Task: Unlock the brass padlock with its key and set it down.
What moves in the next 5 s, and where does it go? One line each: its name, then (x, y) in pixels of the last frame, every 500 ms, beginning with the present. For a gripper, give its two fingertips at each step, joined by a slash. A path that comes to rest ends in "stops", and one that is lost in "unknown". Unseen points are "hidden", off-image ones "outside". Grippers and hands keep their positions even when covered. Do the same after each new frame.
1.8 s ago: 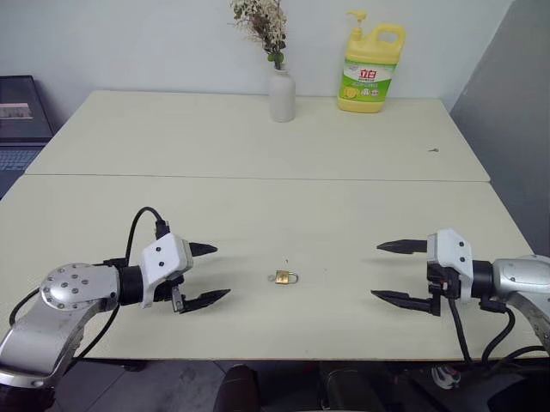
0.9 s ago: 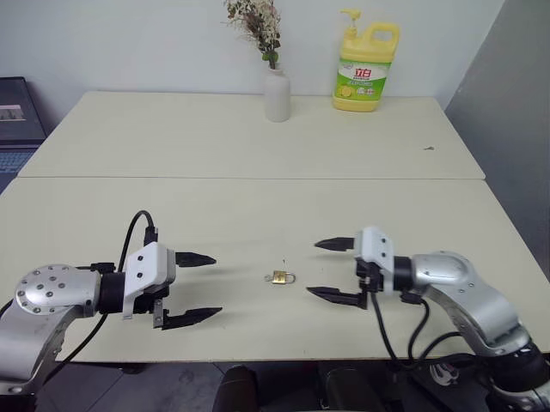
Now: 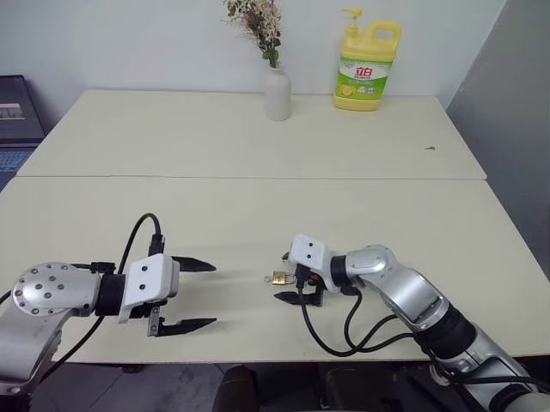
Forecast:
brass padlock: (284, 278) (284, 277) (317, 257) (351, 220) (349, 205) (334, 207) stops
small silver key: (269, 279) (269, 278) (302, 256) (337, 219) (335, 205) (319, 207) stops
left gripper: (217, 269)/(217, 319) (218, 264)/(220, 312) (235, 241)/(243, 282) (265, 208)/(278, 244) (292, 193)/(303, 229) (311, 194)/(319, 222) (315, 206)/(317, 211) (317, 208)/(319, 211) (316, 207)/(319, 215) (317, 207)/(320, 214) (320, 208)/(322, 211)
right gripper: (282, 257)/(273, 295) (279, 267)/(275, 288) (311, 250)/(309, 264) (347, 212)/(345, 227) (345, 197)/(345, 212) (330, 199)/(330, 214) stops

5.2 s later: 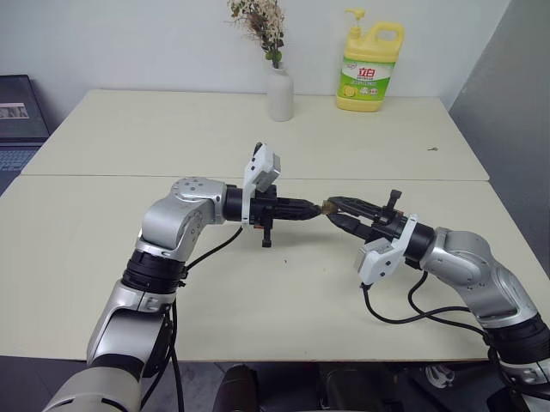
left gripper: (321, 208)/(322, 211) (316, 203)/(320, 212) (312, 202)/(318, 212) (314, 206)/(317, 212) (315, 209)/(317, 212) (315, 209)/(316, 213) (315, 209)/(315, 212) (317, 208)/(317, 211) (317, 204)/(318, 210) (312, 194)/(317, 209) (318, 196)/(323, 212)

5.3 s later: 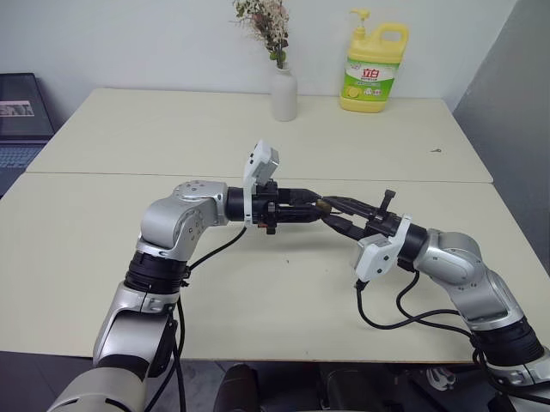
brass padlock: (327, 207) (327, 207) (327, 206) (323, 209) (321, 215) (320, 220) (320, 223) (320, 226) (320, 226) (315, 232) (311, 247)
left gripper: (321, 197)/(326, 214) (323, 203)/(326, 211) (322, 205)/(325, 210) (317, 207)/(320, 212) (315, 212)/(318, 218) (316, 216)/(318, 223) (316, 219)/(318, 226) (316, 221)/(319, 229) (316, 220)/(319, 227) (312, 226)/(314, 233) (309, 243)/(311, 248)
right gripper: (321, 197)/(321, 217) (338, 198)/(334, 222) (359, 200)/(351, 228) (344, 210)/(341, 221) (329, 211)/(329, 214) (327, 214)/(327, 217) (325, 220)/(325, 223) (324, 225)/(324, 229) (321, 232)/(321, 237) (348, 231)/(345, 252) (349, 241)/(348, 281)

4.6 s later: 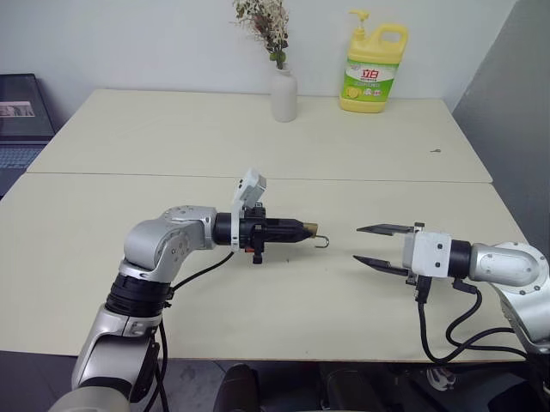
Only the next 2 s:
brass padlock: (314, 233) (311, 250) (310, 256) stops
left gripper: (310, 228)/(312, 234) (308, 247)/(311, 251) (309, 253)/(312, 257) (303, 246)/(300, 253) (255, 234)/(262, 252)
right gripper: (356, 230)/(352, 256) (348, 244)/(347, 287) (341, 250)/(341, 300) stops

